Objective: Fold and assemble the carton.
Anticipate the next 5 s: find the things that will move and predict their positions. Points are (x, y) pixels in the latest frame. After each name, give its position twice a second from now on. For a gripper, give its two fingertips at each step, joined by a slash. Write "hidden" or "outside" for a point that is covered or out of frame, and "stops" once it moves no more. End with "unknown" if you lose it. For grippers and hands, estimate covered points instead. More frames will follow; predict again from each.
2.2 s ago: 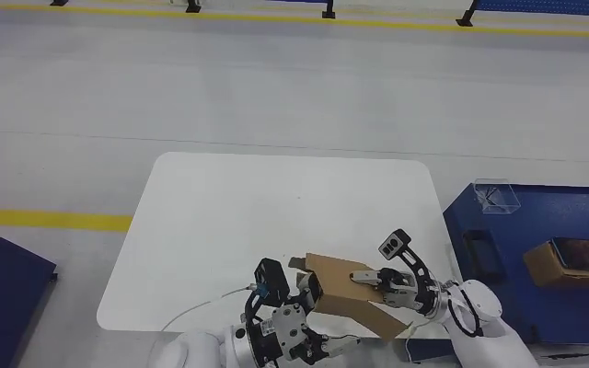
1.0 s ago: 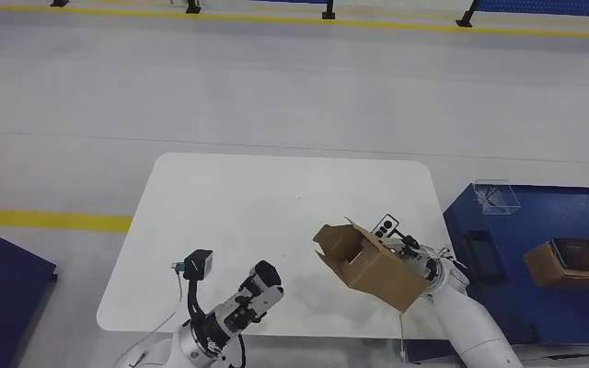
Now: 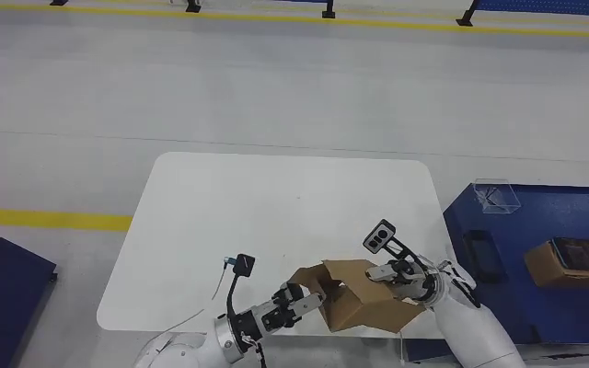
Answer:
robot's left gripper: (305, 288)/(320, 299) (304, 286)/(322, 295) (298, 278)/(314, 285) (297, 277)/(314, 290) (297, 276)/(318, 288) (297, 277)/(323, 285) (304, 275)/(330, 291) (269, 259)/(279, 292) (271, 261)/(289, 292) (277, 266)/(293, 299) (262, 254)/(269, 295)
robot's right gripper: (366, 275)/(366, 276) (375, 272)/(374, 273) (365, 276)/(365, 276) (358, 283)/(357, 283) (352, 284)/(351, 284) (367, 290)/(366, 291) (366, 283)/(366, 283) (361, 271)/(360, 272) (355, 271)/(354, 272) (352, 271)/(352, 272) (360, 260)/(360, 261)

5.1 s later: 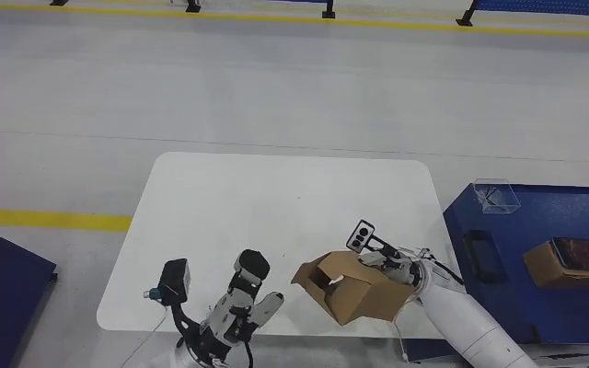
brown cardboard carton: (352, 287) (347, 296) (350, 296) (355, 297) (354, 294) (351, 299) (348, 300) (352, 303) (352, 302) stops
robot's left gripper: (262, 252)/(280, 302) (278, 248)/(323, 297) (279, 245)/(324, 284) (289, 248)/(336, 289) (278, 249)/(314, 297) (304, 274)/(310, 354) (292, 259)/(320, 310) (291, 253)/(332, 303) (287, 256)/(316, 311) (302, 274)/(310, 346) (289, 262)/(316, 301)
robot's right gripper: (359, 260)/(359, 261) (350, 269)/(350, 270) (353, 270)/(352, 270) (356, 269)/(355, 270) (358, 266)/(358, 267) (349, 272)/(349, 273) (350, 278)/(350, 279) (351, 280)/(351, 281) (353, 278)/(353, 279) (345, 283)/(344, 284) (348, 280)/(347, 281)

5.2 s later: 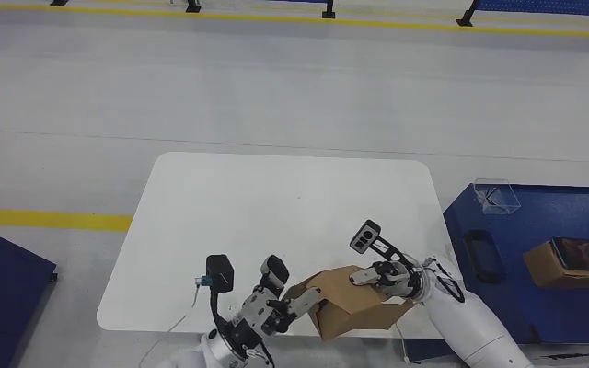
brown cardboard carton: (347, 301) (352, 305) (353, 305) (354, 304) (354, 301) (352, 301) (352, 304) (356, 306) (358, 306) (361, 303) (365, 277)
robot's left gripper: (285, 259)/(320, 294) (287, 257)/(332, 299) (296, 268)/(346, 337) (305, 281)/(349, 363) (311, 280)/(348, 347) (302, 273)/(329, 329) (275, 260)/(299, 292) (285, 271)/(316, 309) (296, 273)/(333, 312) (278, 262)/(302, 306) (276, 265)/(284, 313)
robot's right gripper: (350, 280)/(349, 281) (354, 282)/(353, 283) (350, 285)/(350, 286) (351, 281)/(351, 282) (350, 281)/(350, 281) (350, 278)/(350, 278) (353, 281)/(352, 282) (350, 283)/(350, 284) (348, 289)/(348, 290) (364, 272)/(363, 273) (367, 247)/(366, 248)

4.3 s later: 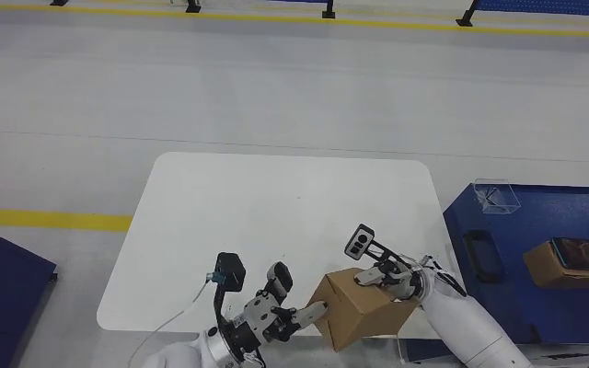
brown cardboard carton: (359, 306) (364, 299) (381, 238) (379, 233) (350, 255) (316, 267) (310, 270) stops
robot's left gripper: (292, 268)/(327, 309) (276, 265)/(284, 313) stops
robot's right gripper: (355, 281)/(355, 282) (365, 269)/(365, 270) (377, 190)/(376, 191) (380, 214)/(379, 215) (349, 267)/(348, 267) (341, 276)/(327, 278) (365, 213)/(340, 262) (370, 194)/(346, 245) stops

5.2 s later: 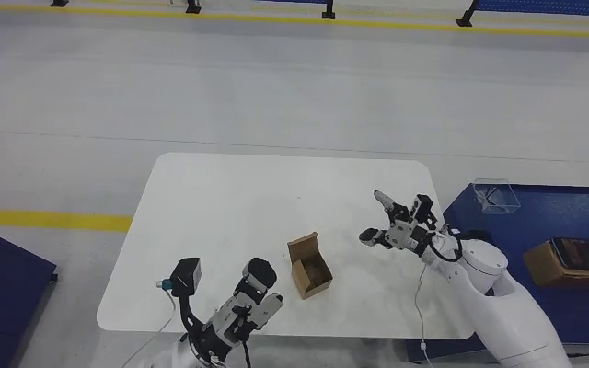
brown cardboard carton: (310, 270) (310, 270) (310, 270) (317, 269) (315, 269) (316, 266) (318, 264) (318, 264) (318, 260) (305, 260) (294, 260)
robot's left gripper: (271, 261)/(279, 302) (264, 257)/(306, 264) (254, 260)/(300, 263) (262, 260)/(308, 264) (269, 260)/(315, 265) (270, 261)/(315, 264) (287, 246)/(320, 254) (302, 237)/(325, 250) (309, 239)/(310, 239) (303, 240)/(304, 240) (276, 249)/(276, 249)
robot's right gripper: (377, 189)/(360, 234) (346, 221)/(369, 248) (329, 241)/(362, 255) (320, 253)/(356, 262) (317, 254)/(353, 263) (316, 256)/(353, 264) (322, 248)/(358, 258) (328, 246)/(363, 257) (332, 243)/(366, 256) (335, 239)/(367, 254) (336, 239)/(372, 255)

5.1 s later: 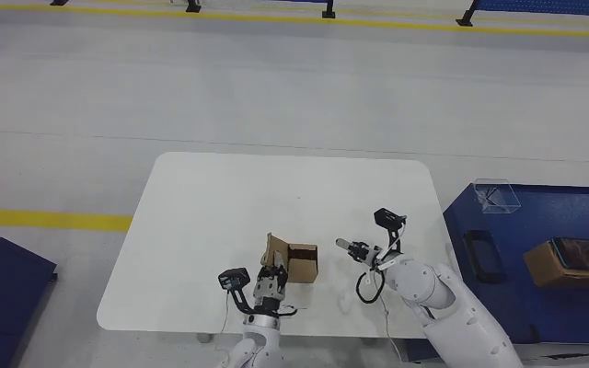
brown cardboard carton: (294, 260) (296, 262) (296, 262) (296, 262) (299, 263) (301, 263) (304, 262) (308, 259) stops
robot's left gripper: (277, 250)/(278, 250) (269, 255)/(305, 254) (267, 255)/(306, 255) (266, 252)/(303, 257) (275, 249)/(312, 258) (287, 252)/(328, 270) (293, 250)/(336, 270) (294, 246)/(338, 266) (298, 242)/(345, 263) stops
robot's right gripper: (335, 240)/(372, 256) (334, 240)/(370, 257) (334, 232)/(365, 252) (317, 237)/(350, 256) (304, 246)/(343, 259) (301, 254)/(342, 265) (302, 252)/(341, 265) (334, 227)/(368, 249) (322, 246)/(363, 258) (318, 248)/(358, 261) (319, 247)/(357, 261)

